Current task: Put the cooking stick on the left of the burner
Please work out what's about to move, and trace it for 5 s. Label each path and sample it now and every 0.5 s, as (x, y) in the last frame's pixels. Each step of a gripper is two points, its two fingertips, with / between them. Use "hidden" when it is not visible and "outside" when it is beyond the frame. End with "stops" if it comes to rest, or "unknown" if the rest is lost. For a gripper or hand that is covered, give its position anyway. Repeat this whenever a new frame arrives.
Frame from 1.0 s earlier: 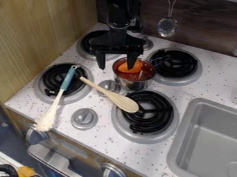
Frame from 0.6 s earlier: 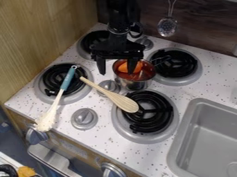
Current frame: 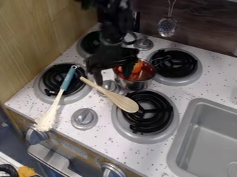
wooden spoon: (112, 96) (112, 96) (112, 96) (112, 96) (112, 96) (112, 96) (112, 96) (113, 96) (113, 96) (119, 94) (127, 88)
robot gripper: (100, 85)/(127, 77) (95, 91)/(117, 78) (96, 93)/(113, 78) (96, 96)/(110, 79) (96, 98)/(108, 82) (93, 99)/(105, 83) (91, 100)/(104, 85) (91, 101)/(103, 88) (91, 101)/(101, 90) (99, 94)/(105, 87) (107, 85)/(111, 80)

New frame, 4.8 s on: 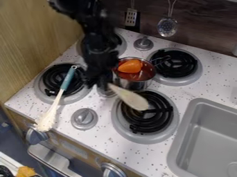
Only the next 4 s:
wooden spoon: (123, 93) (132, 80) (132, 56) (130, 47) (129, 40) (126, 39) (127, 40) (128, 41) (128, 43)
robot gripper: (103, 90)/(107, 85) (111, 77)/(115, 73) (115, 56)/(119, 51) (113, 47)/(116, 42) (111, 41)/(114, 36) (109, 39)/(112, 34) (108, 42)/(113, 35) (107, 46)/(115, 35) (106, 50)/(116, 36)

